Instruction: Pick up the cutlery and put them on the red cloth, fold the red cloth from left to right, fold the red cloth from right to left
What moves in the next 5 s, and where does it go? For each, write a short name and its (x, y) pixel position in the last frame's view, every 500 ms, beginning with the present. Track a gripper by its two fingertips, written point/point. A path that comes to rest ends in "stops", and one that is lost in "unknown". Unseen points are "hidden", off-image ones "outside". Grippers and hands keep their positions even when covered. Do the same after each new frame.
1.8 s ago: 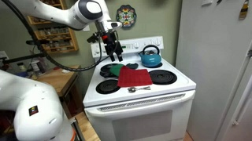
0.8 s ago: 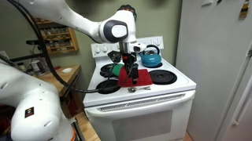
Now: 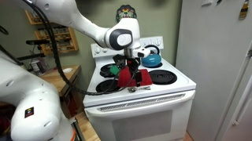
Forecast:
metal spoon: (139, 90) (139, 90) (139, 90) (139, 90) (139, 89) (139, 88) (139, 86) (137, 82) (136, 78) (135, 77) (134, 77)
metal spoon: (138, 89) (138, 89) (138, 89) (138, 89) (138, 89) (138, 87) (138, 85) (137, 81) (136, 77) (134, 76) (133, 76)
gripper: (138, 87)/(133, 80) (139, 89)/(135, 81) (139, 91)/(136, 86) (139, 91)/(136, 86) (138, 91)/(136, 87) (138, 88)/(138, 88) (138, 87)/(138, 87) (137, 82)/(136, 82) (136, 77)/(136, 77) stops

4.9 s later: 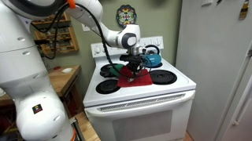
gripper: (135, 77)/(135, 76) (134, 75)/(133, 75) (134, 78)/(133, 78) (135, 74)/(129, 75) (133, 69)/(123, 70) (128, 74)/(117, 74) (127, 75)/(116, 74) (127, 76)/(116, 76) (127, 78)/(118, 79) (126, 79)/(122, 79) (127, 77)/(126, 77)

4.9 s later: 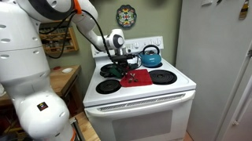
gripper: (126, 77)/(125, 77) (130, 77)/(129, 77) (134, 77)/(134, 77) (137, 78)/(137, 78) (139, 76)/(138, 77) (143, 73)/(136, 76) (146, 70)/(137, 74) (154, 69)/(143, 72) (154, 73)/(145, 75) (152, 75)/(147, 76) (150, 76)/(148, 76)

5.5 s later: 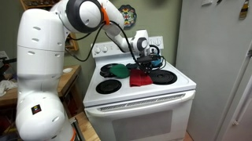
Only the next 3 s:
red cloth: (140, 78) (139, 77) (136, 77) (134, 77) stops
gripper: (148, 75)/(148, 75) (143, 72)/(142, 72) (137, 73)/(136, 73) (132, 75)/(131, 75) (130, 76)/(129, 76) (132, 76)/(126, 76) (136, 69)/(125, 70)

